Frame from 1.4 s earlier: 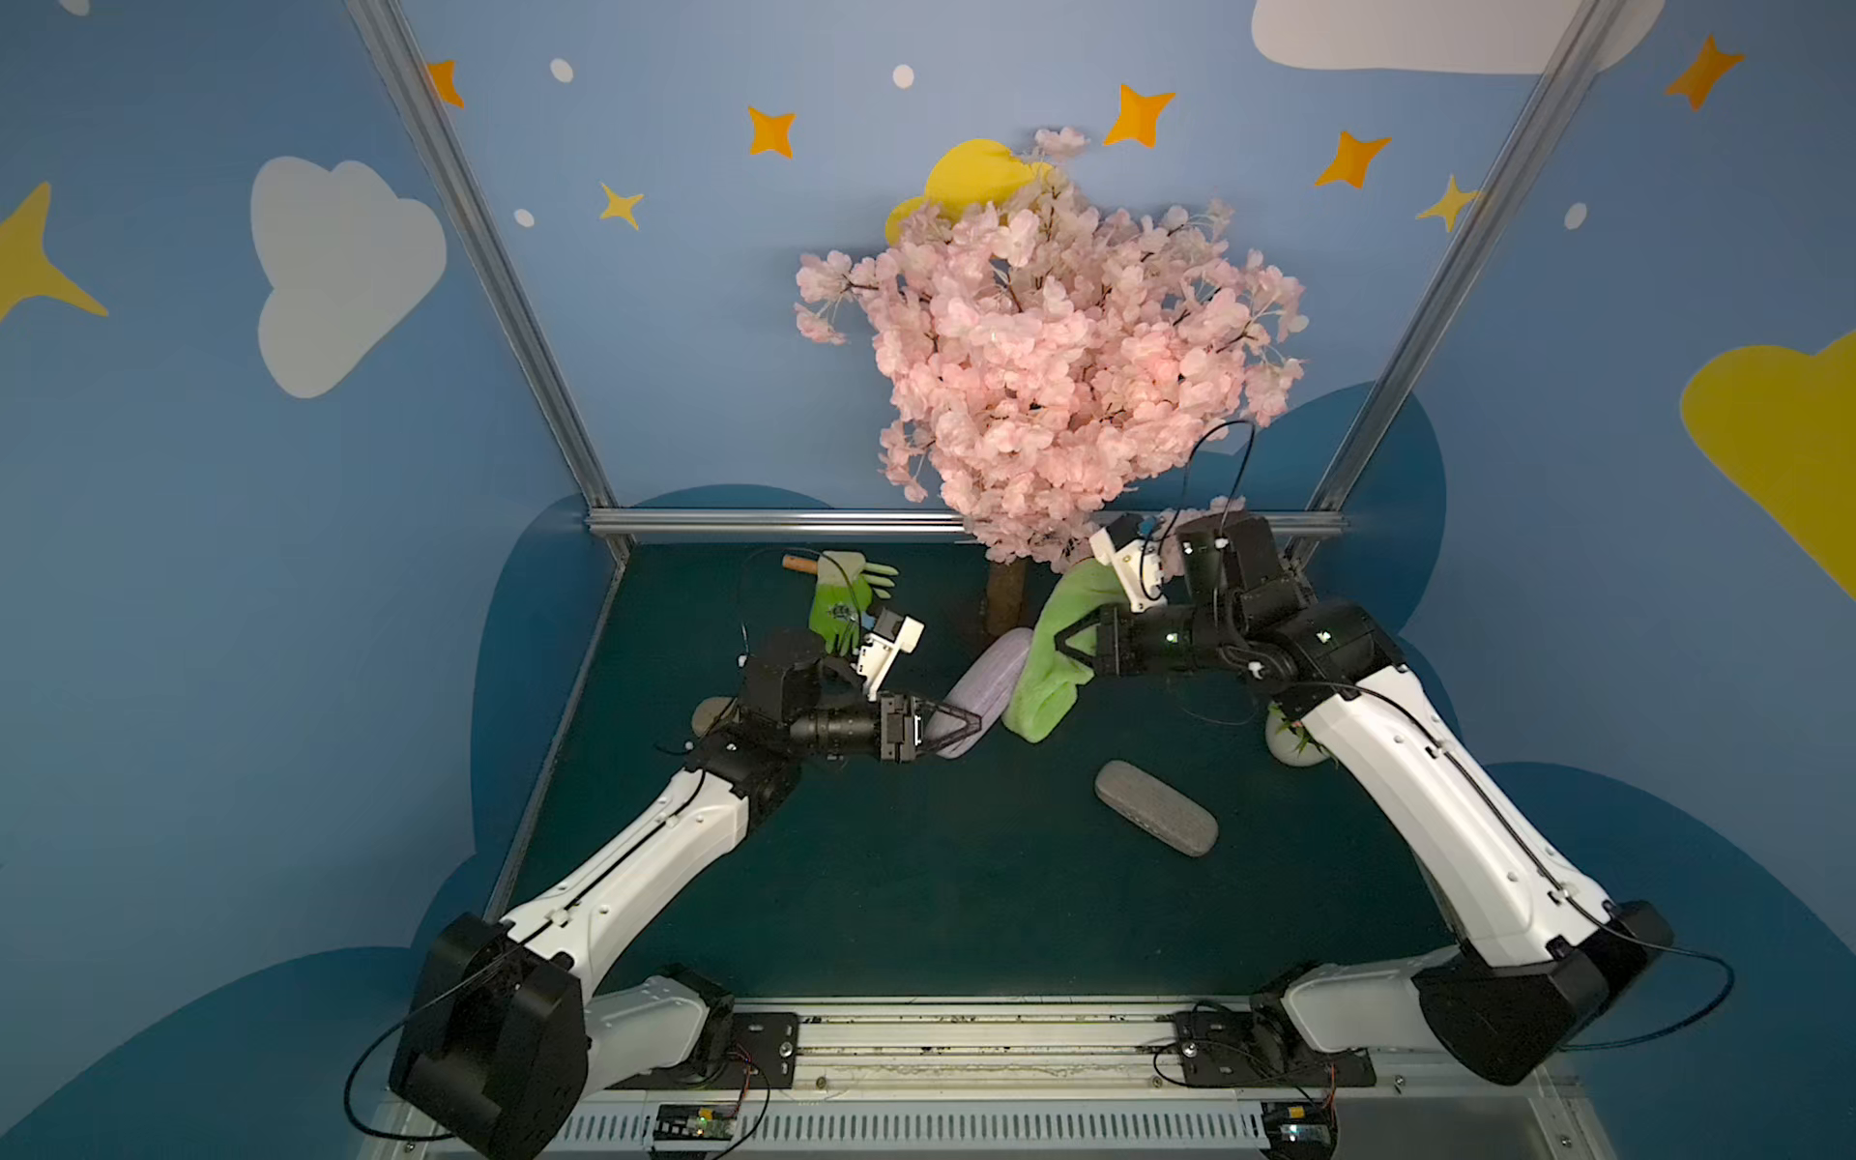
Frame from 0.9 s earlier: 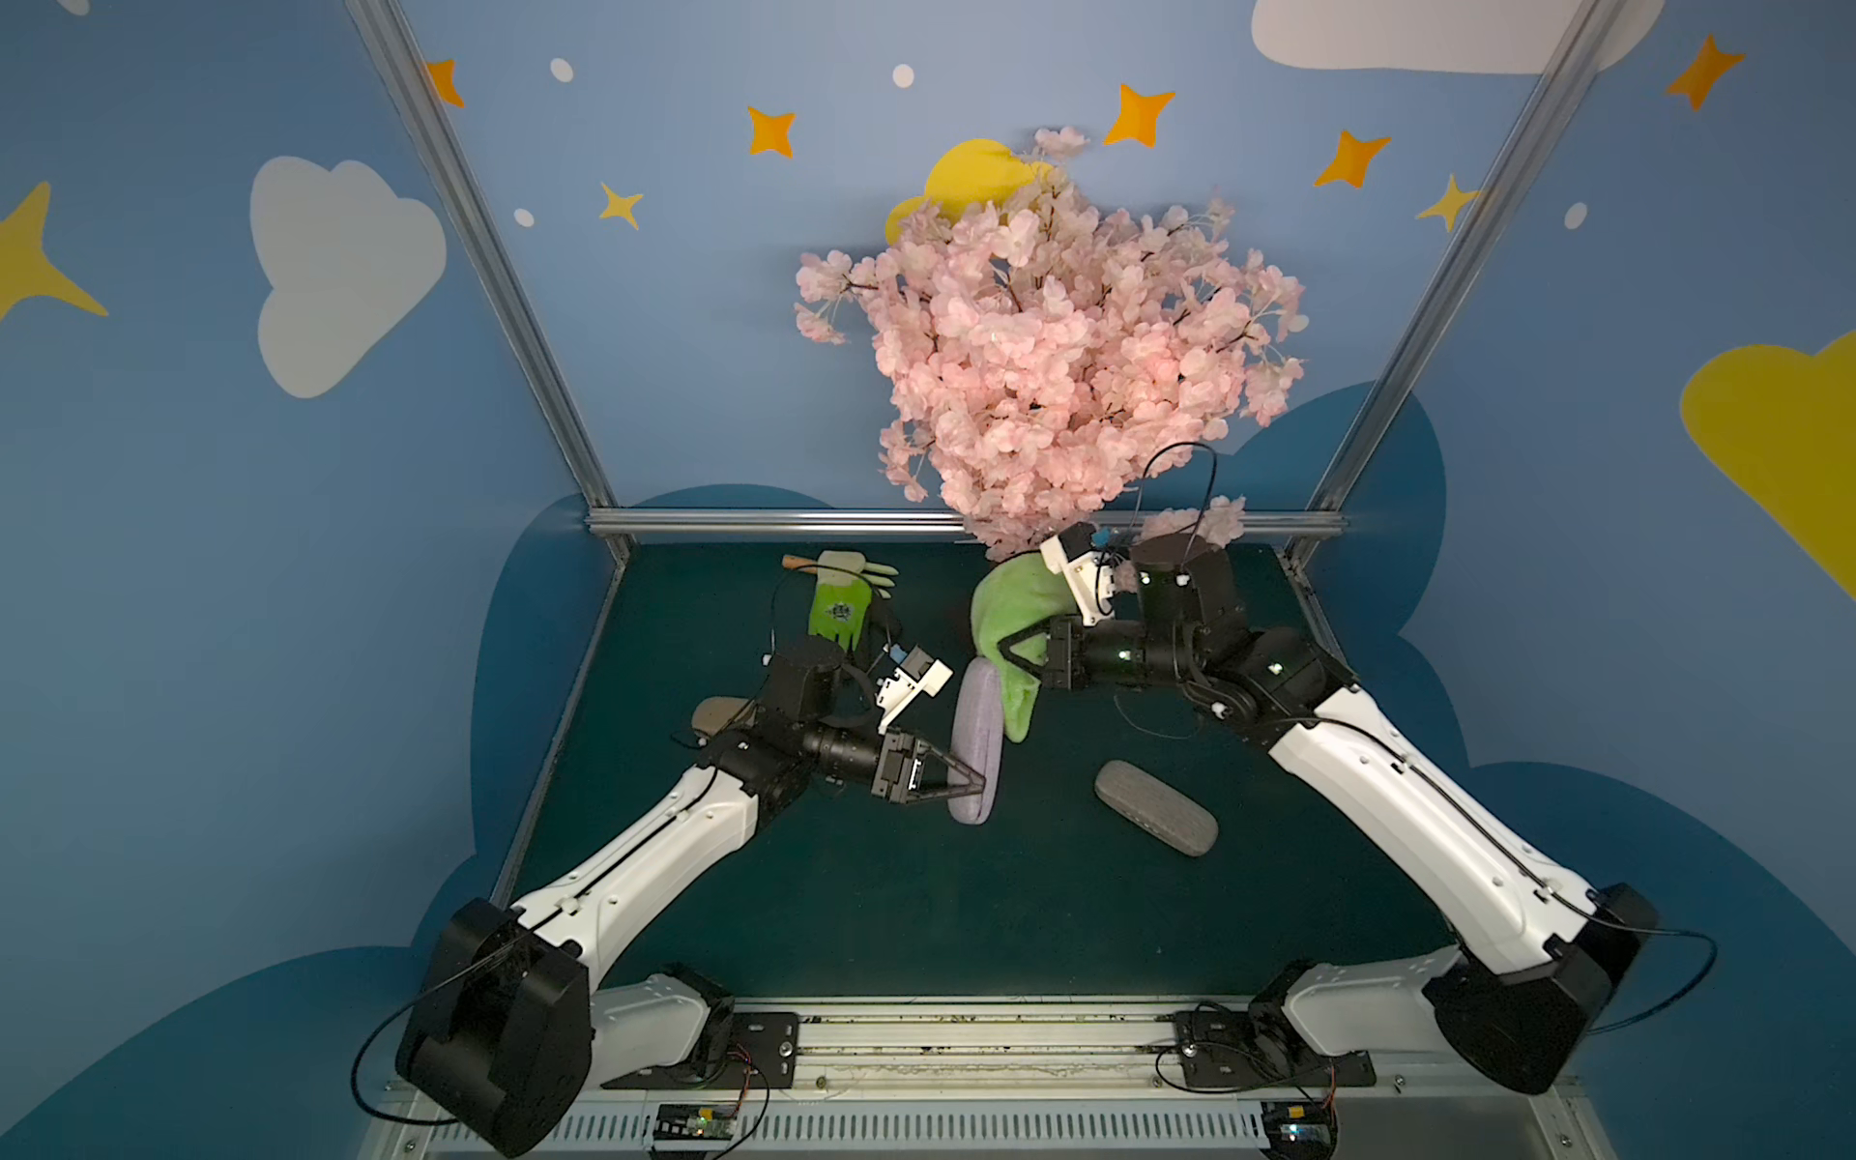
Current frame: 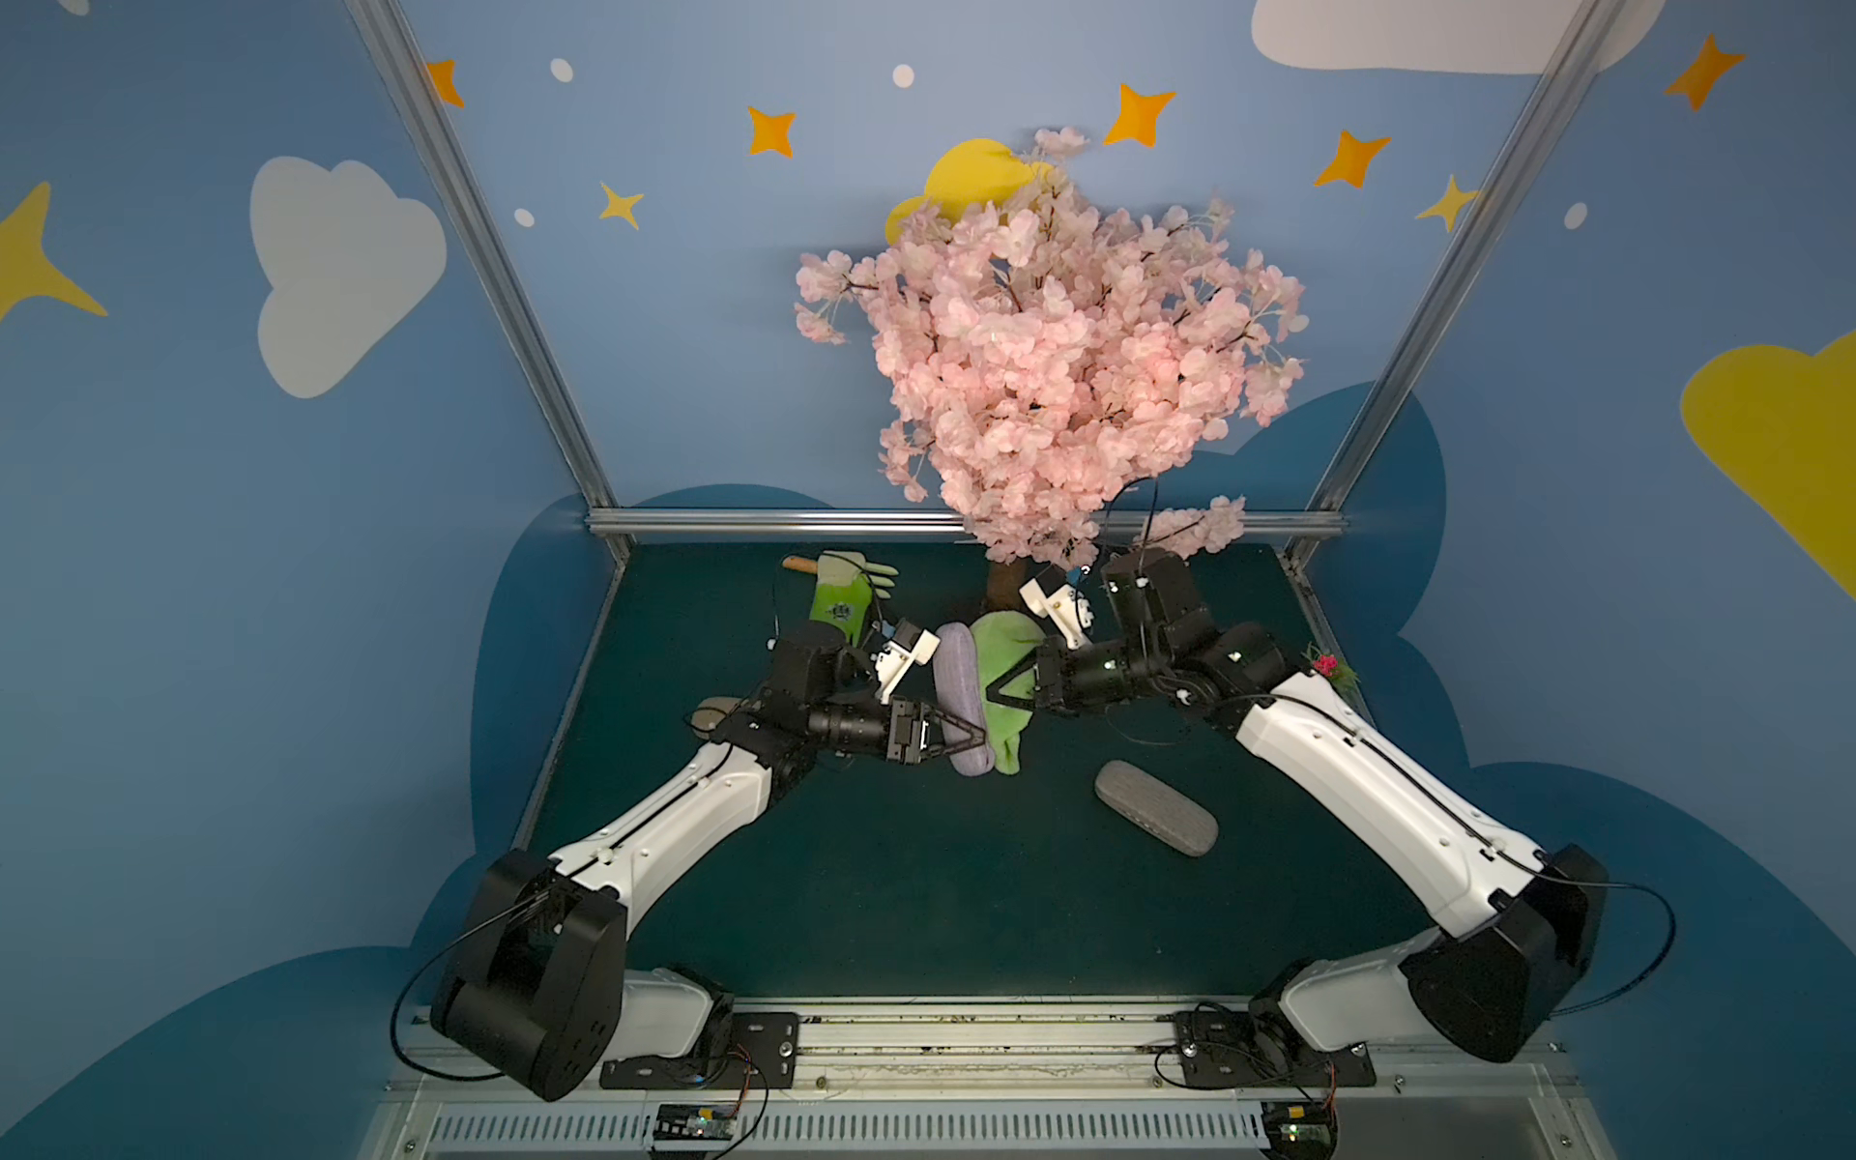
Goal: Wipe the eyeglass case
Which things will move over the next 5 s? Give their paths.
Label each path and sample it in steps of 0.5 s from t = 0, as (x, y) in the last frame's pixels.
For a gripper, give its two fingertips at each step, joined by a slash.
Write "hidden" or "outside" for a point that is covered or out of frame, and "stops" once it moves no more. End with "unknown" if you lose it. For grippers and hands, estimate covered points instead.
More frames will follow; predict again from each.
lavender eyeglass case: (960, 699) (944, 738) (929, 777) (927, 799) (942, 799) (945, 800) (944, 800) (940, 800) (930, 785) (918, 765) (916, 745)
green cloth: (1006, 684) (1021, 684) (1035, 684) (1037, 689) (1029, 694) (1050, 683) (1078, 681) (1084, 703) (1074, 710) (1061, 712) (1037, 706)
left gripper: (983, 731)/(980, 745) (965, 758)/(948, 780) (947, 784)/(915, 814) (946, 797)/(903, 833) (951, 775)/(922, 817) (927, 726)/(922, 766) (927, 708)/(908, 732) (962, 761)/(917, 765) (950, 751)/(903, 765) (926, 726)/(884, 757) (912, 707)/(879, 750)
right gripper: (986, 687)/(989, 696) (1008, 686)/(1011, 695) (1031, 685)/(1034, 694) (1037, 688)/(1040, 697) (1029, 692)/(1032, 701) (1048, 684)/(1050, 693) (1072, 684)/(1075, 692) (1078, 704)/(1081, 712) (1067, 713)/(1070, 722) (1053, 719)/(1056, 728) (1027, 716)/(1029, 725)

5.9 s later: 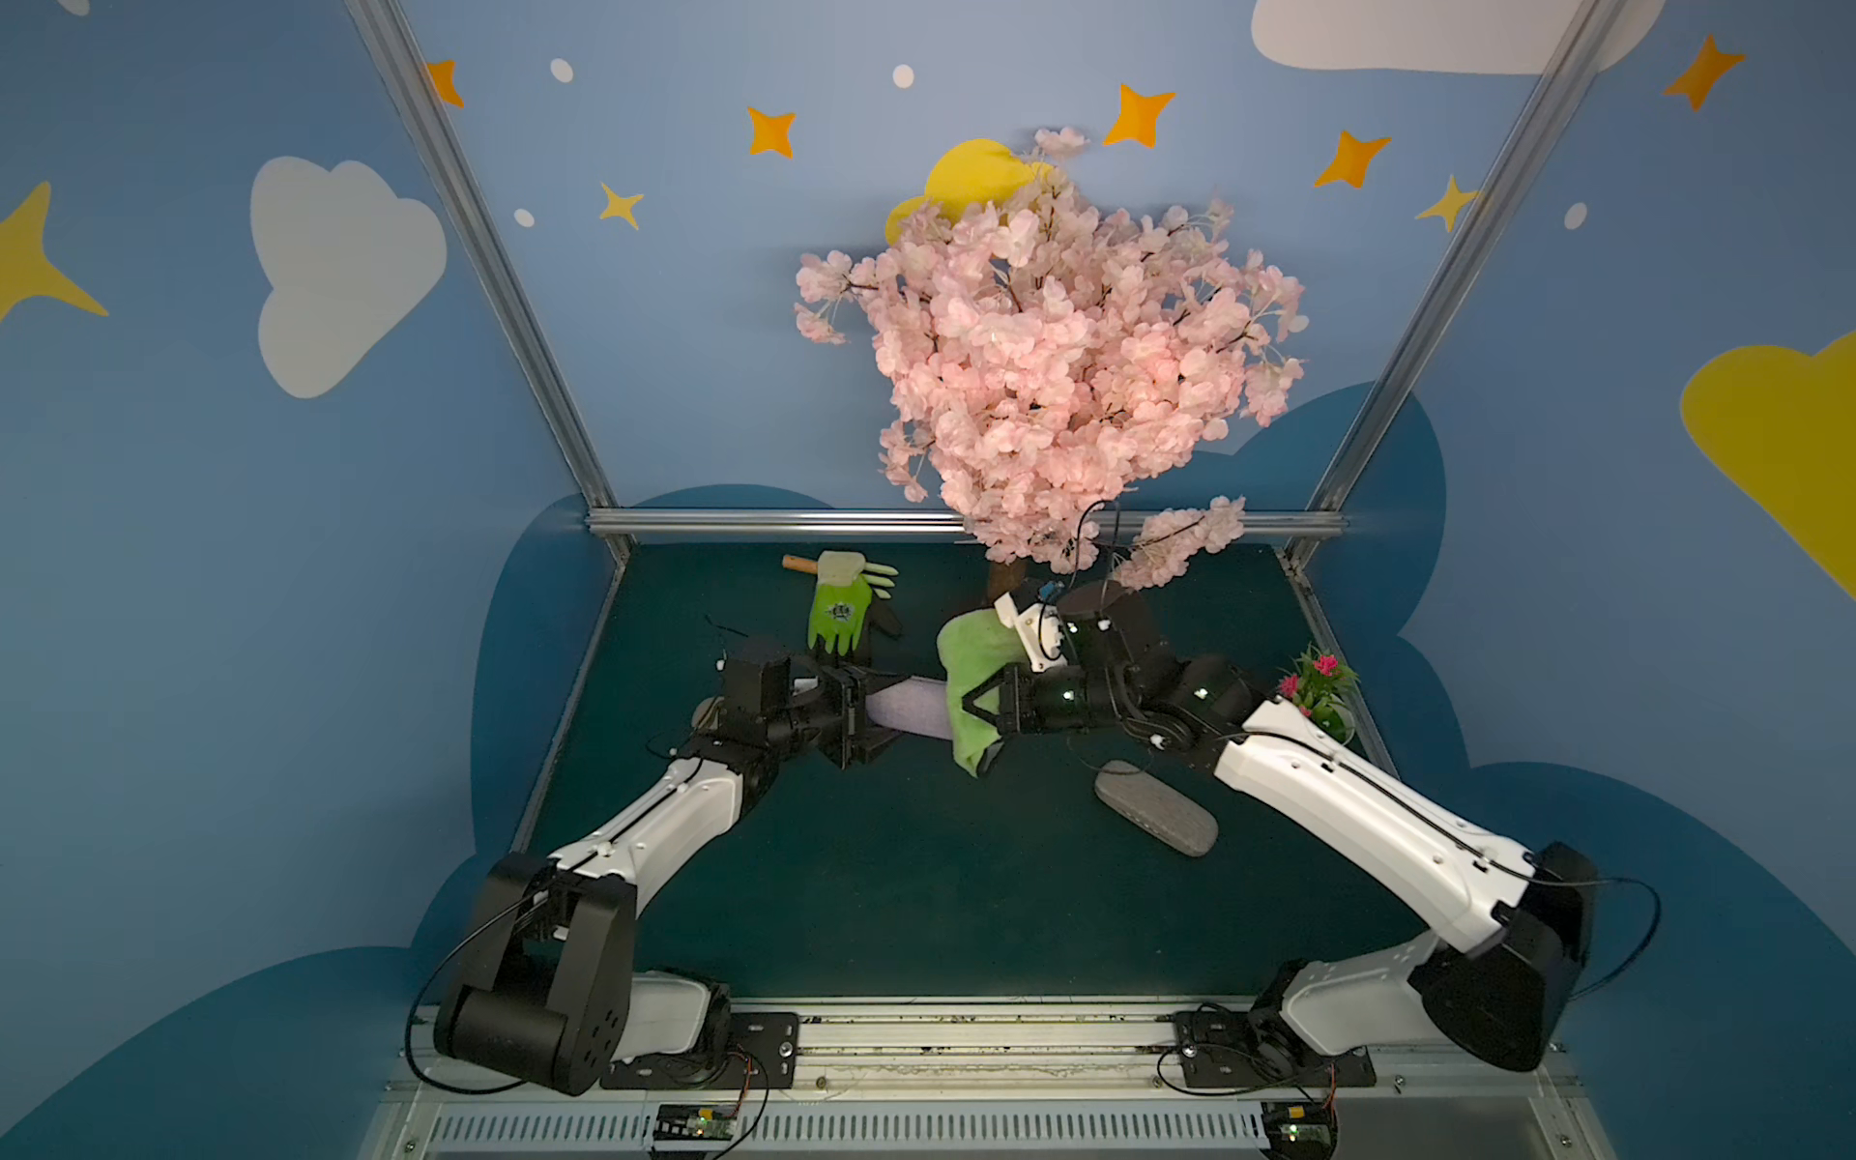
lavender eyeglass case: (925, 708) (936, 666) (944, 668) (953, 700) (952, 712) (953, 729) (954, 746) (957, 750) (958, 755) (912, 756) (830, 746)
green cloth: (980, 684) (1015, 715) (1009, 674) (971, 677) (1039, 691) (1036, 703) (1020, 713) (1002, 710) (987, 711) (1009, 733) (1050, 719)
left gripper: (896, 679)/(887, 737) (911, 635)/(898, 697) (926, 631)/(909, 673) (933, 655)/(928, 698) (959, 699)/(938, 732) (964, 720)/(941, 758) (966, 737)/(943, 780) (973, 744)/(947, 785) (979, 752)/(950, 789) (932, 743)/(905, 778) (839, 710)/(810, 746)
right gripper: (963, 699)/(966, 708) (1017, 719)/(1020, 727) (1004, 669)/(1007, 678) (970, 679)/(973, 688) (1031, 687)/(1034, 695) (1029, 697)/(1031, 706) (1014, 708)/(1017, 716) (995, 711)/(998, 719) (978, 715)/(981, 724) (1003, 724)/(1006, 732) (1044, 714)/(1047, 722)

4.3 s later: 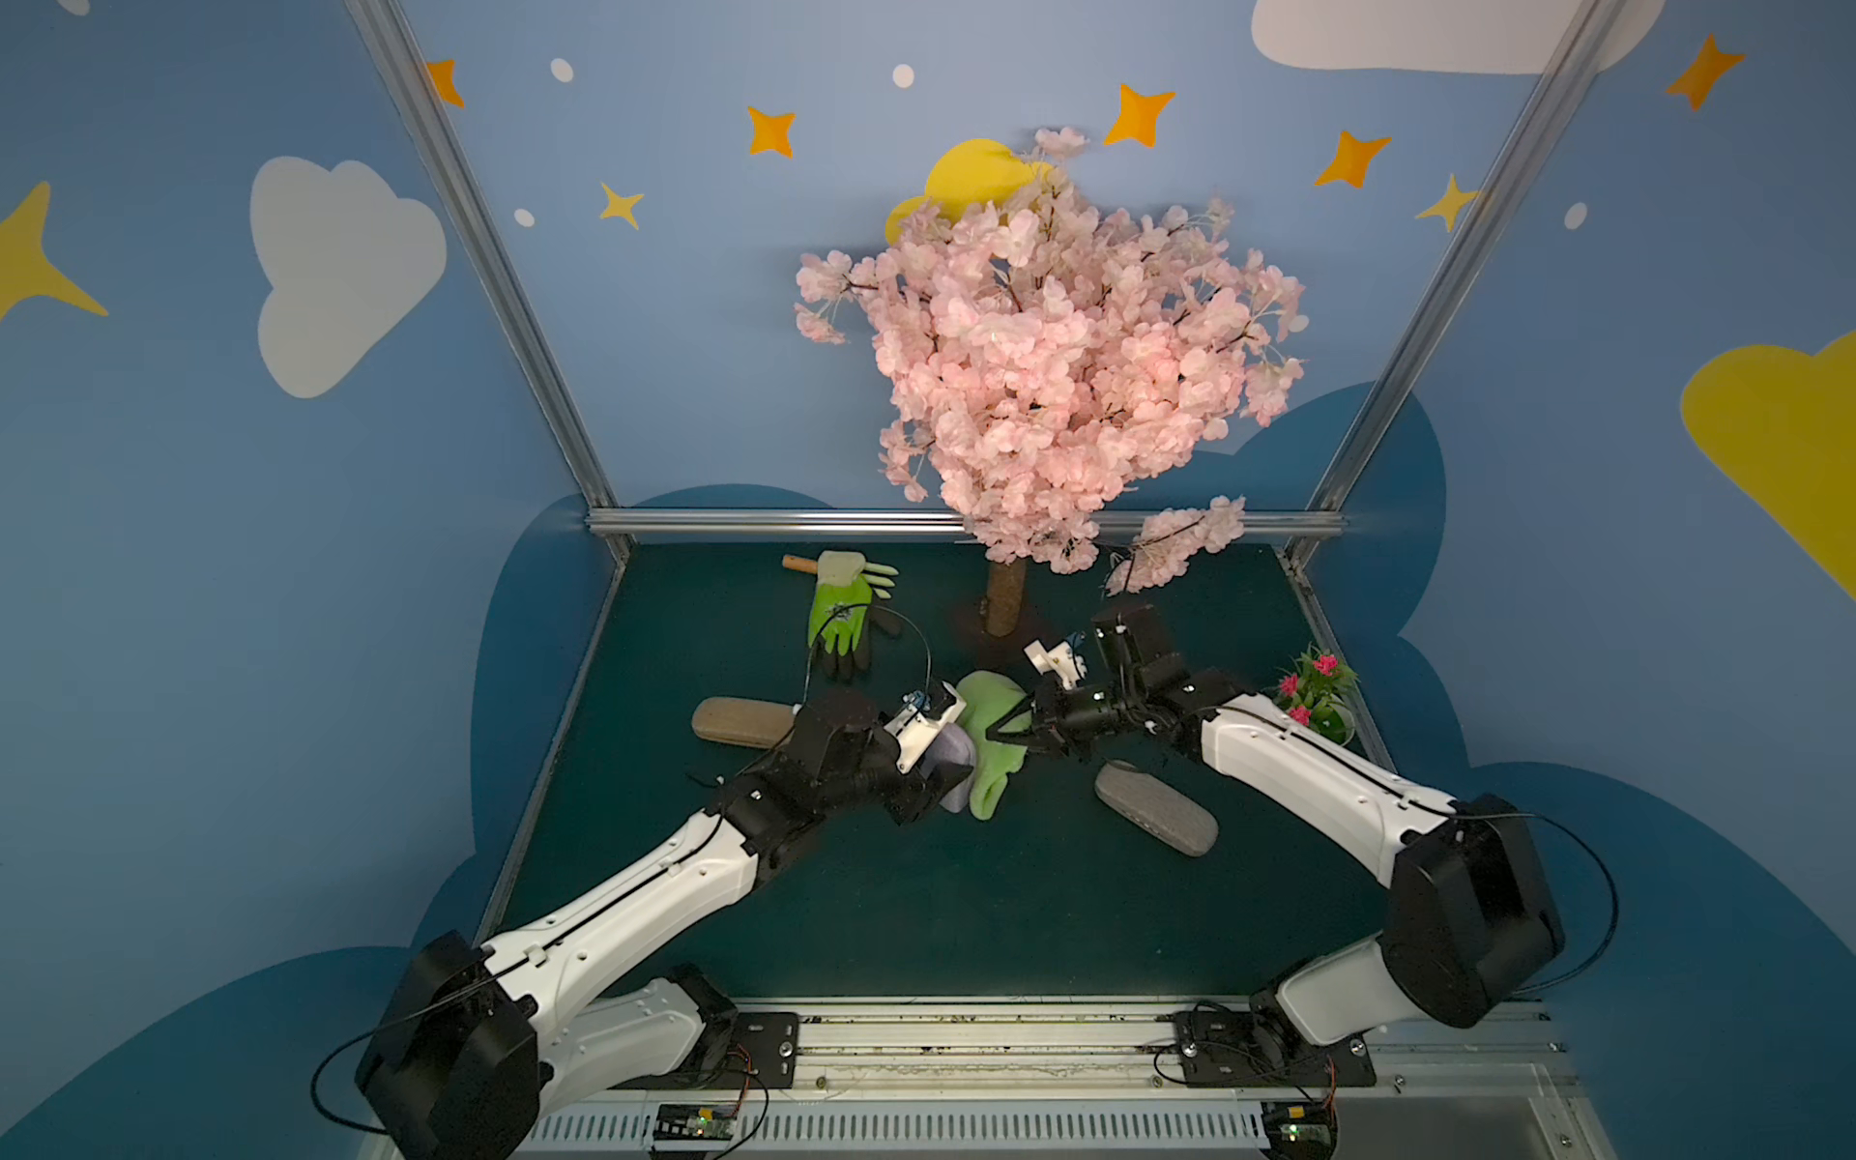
lavender eyeglass case: (945, 763) (863, 745) (781, 800) (749, 829) stops
green cloth: (992, 739) (1035, 724) (1054, 721) (1060, 722) (1069, 722) (1161, 692) (1203, 675) (1226, 666) (1222, 674) stops
left gripper: (969, 760)/(942, 795) (877, 718)/(849, 753) (773, 759)/(744, 805) (729, 786)/(705, 845) (710, 738)/(674, 789) (911, 701)/(897, 747) (1048, 735)/(1032, 783) (1138, 769)/(1119, 817) (1135, 771)/(1120, 814) (1110, 772)/(1097, 813) (1091, 774)/(1081, 817)
right gripper: (986, 728)/(989, 737) (1030, 717)/(1032, 726) (1048, 717)/(1051, 726) (1052, 719)/(1055, 728) (1060, 717)/(1063, 725) (1147, 691)/(1150, 700) (1188, 676)/(1191, 685) (1211, 669)/(1214, 678) (1208, 676)/(1211, 685) stops

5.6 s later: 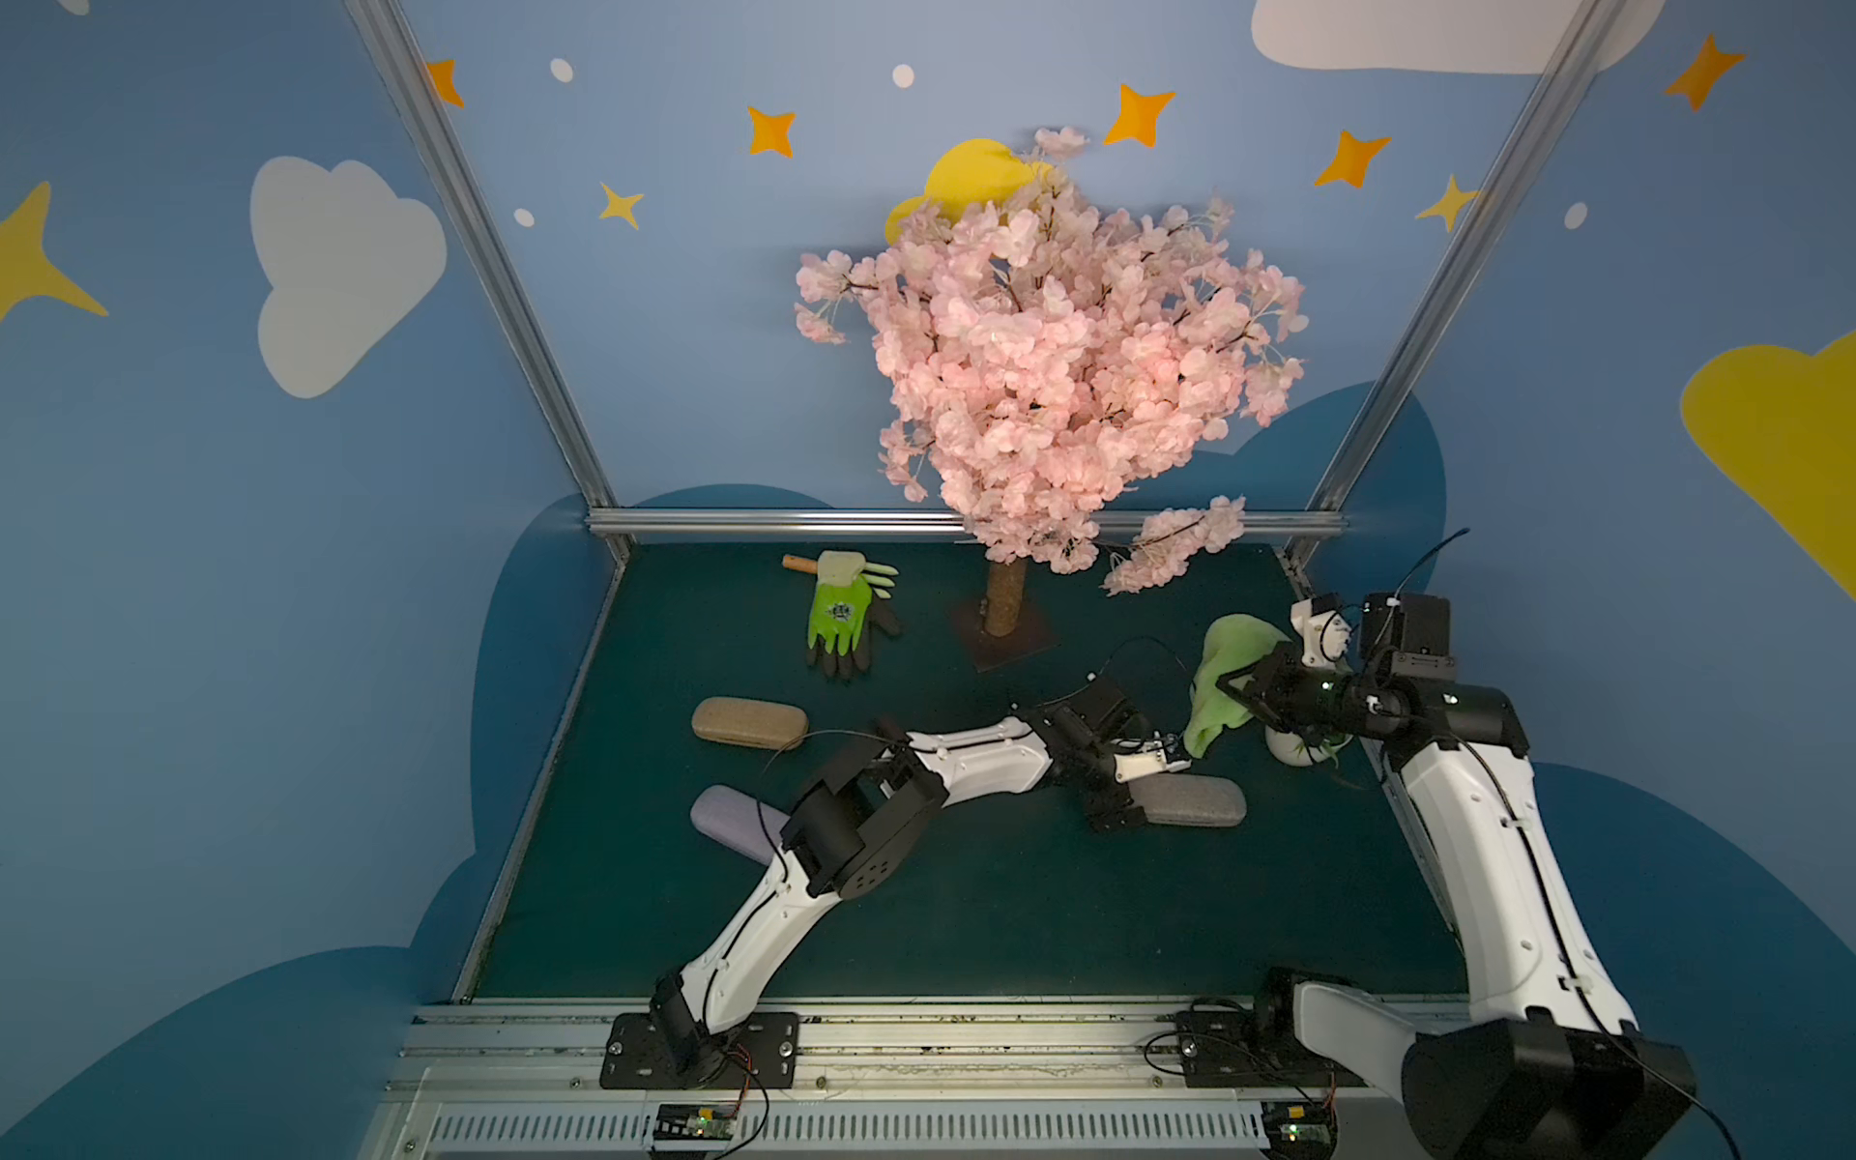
grey eyeglass case: (1183, 800) (1193, 805) (1093, 792) (1005, 793) stops
green cloth: (1233, 679) (1235, 681) (1208, 681) (1145, 690) (1132, 689) (1127, 690) (1133, 695) stops
left gripper: (1154, 774)/(1140, 826) (1164, 779)/(1152, 829) (1068, 768)/(1059, 815) (987, 769)/(970, 817) (980, 756)/(944, 792) (975, 738)/(930, 766) (976, 726)/(934, 753) (988, 739)/(956, 771) (1002, 767)/(984, 810) stops
right gripper: (1218, 679)/(1221, 687) (1218, 679)/(1221, 687) (1195, 679)/(1198, 687) (1137, 686)/(1140, 695) (1125, 684)/(1128, 693) (1121, 687)/(1123, 695) (1123, 693)/(1126, 701) stops

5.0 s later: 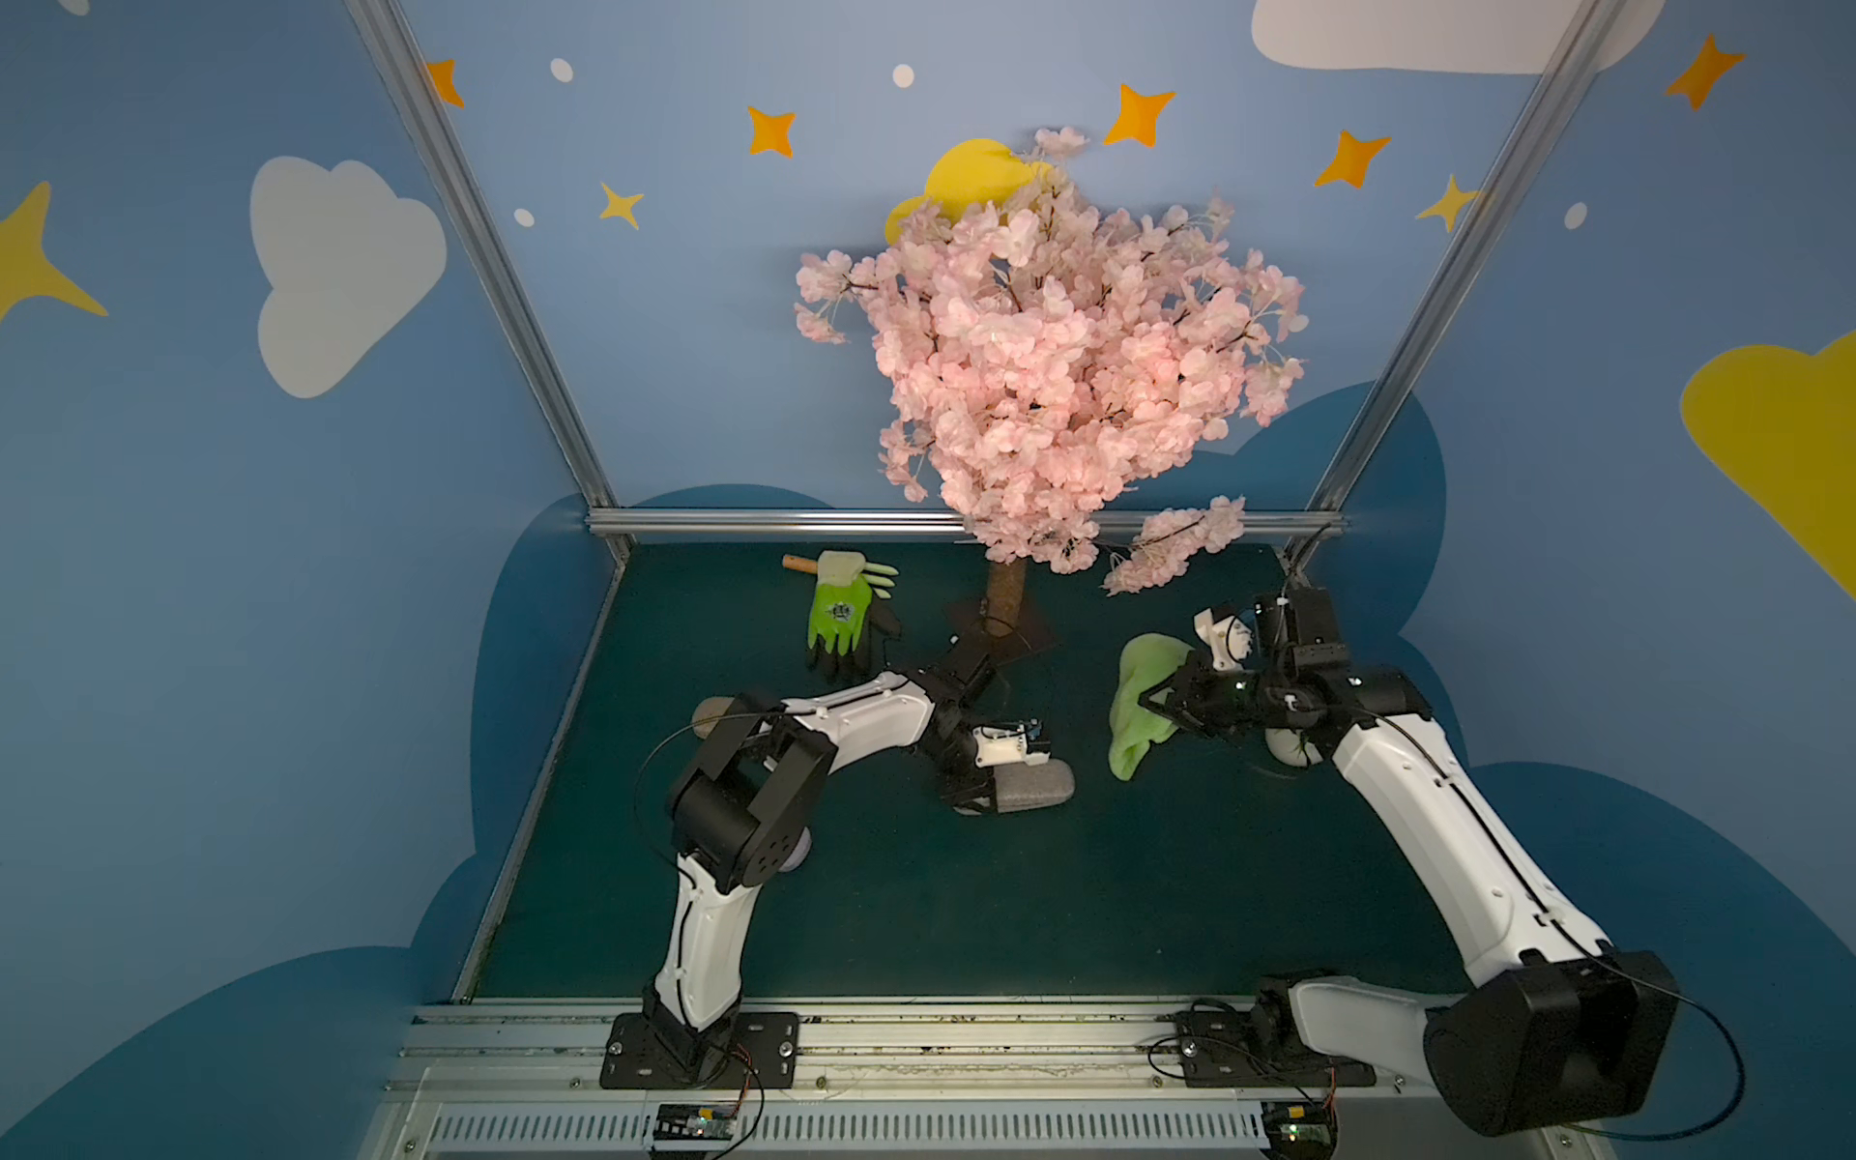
grey eyeglass case: (1012, 786) (1013, 751) (1014, 716) (1015, 681) (1009, 706) (1003, 730) stops
green cloth: (1146, 702) (1120, 659) (1095, 617) (1070, 574) (1062, 626) (1053, 678) (1051, 681) (1071, 678) (1109, 665) (1078, 689) (1000, 723)
left gripper: (998, 766)/(986, 812) (1008, 739)/(995, 775) (1019, 713)/(1003, 739) (1030, 687)/(1012, 702) (1008, 704)/(995, 733) (986, 721)/(978, 765) (982, 721)/(973, 775) stops
right gripper: (1137, 696)/(1140, 705) (1112, 656)/(1115, 666) (1087, 617)/(1089, 627) (1061, 577)/(1064, 589) (1059, 627)/(1062, 637) (1056, 676)/(1059, 685) (1047, 681)/(1050, 690) (1064, 678)/(1067, 687) (1108, 667)/(1111, 676) (1081, 694)/(1084, 703) (1000, 739)/(1003, 748)

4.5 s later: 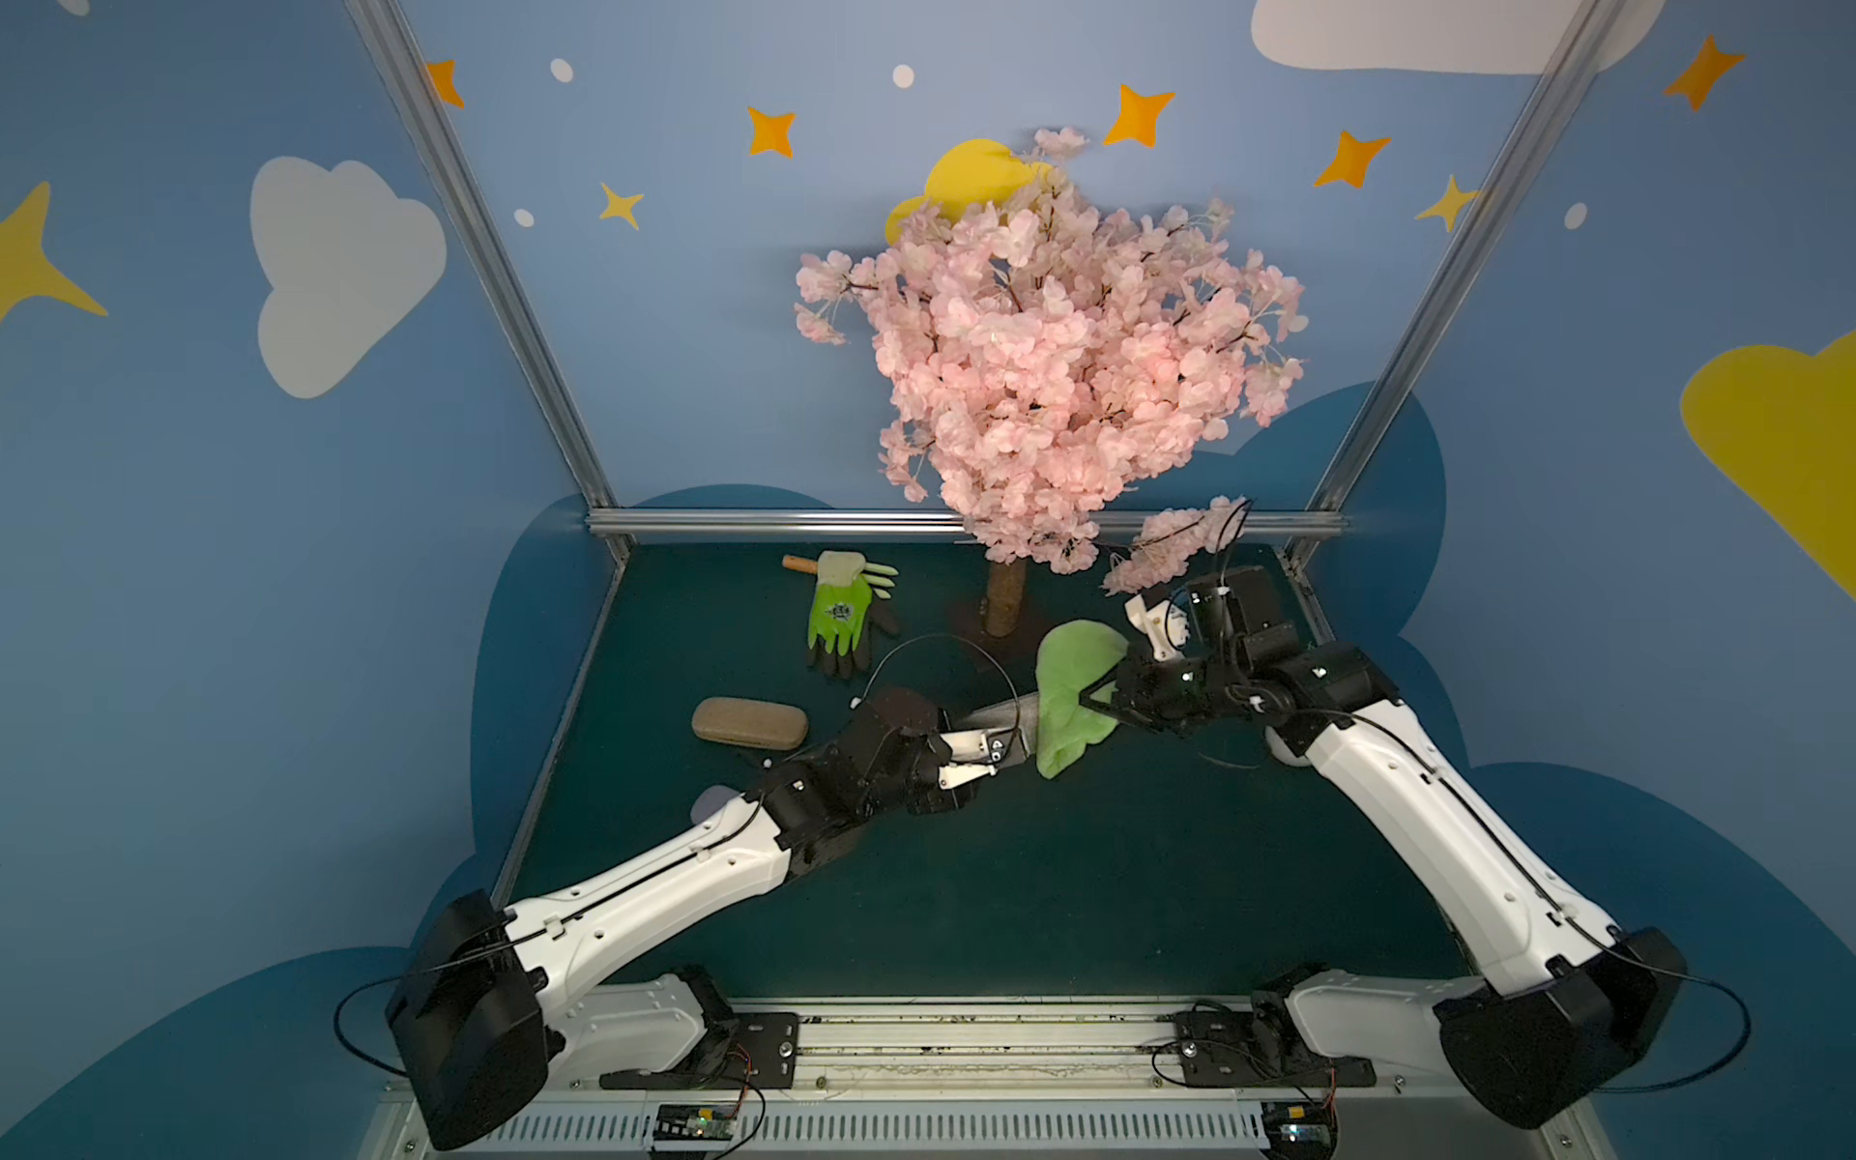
grey eyeglass case: (1009, 728) (1003, 739) (1003, 722) (999, 720) (996, 713) (996, 698) (1001, 661) (1005, 627) (983, 629) stops
green cloth: (1076, 690) (995, 725) (1058, 673) (1018, 690) (1040, 672) (1048, 666) (1022, 695) (1001, 718) (1048, 660) (1018, 723) (1015, 658)
left gripper: (989, 725)/(980, 780) (989, 731)/(980, 783) (986, 719)/(980, 774) (980, 718)/(979, 772) (972, 717)/(976, 765) (967, 710)/(979, 750) (974, 685)/(998, 713) (979, 662)/(1014, 679) (969, 667)/(999, 687) (971, 670)/(1016, 685) (957, 667)/(986, 690)
right gripper: (1079, 696)/(1082, 705) (995, 742)/(998, 751) (1041, 684)/(1044, 693) (1013, 694)/(1016, 702) (1033, 668)/(1036, 677) (1041, 656)/(1043, 664) (1017, 678)/(1020, 687) (997, 697)/(1000, 705) (1031, 671)/(1034, 680) (1016, 727)/(1019, 735) (989, 667)/(992, 676)

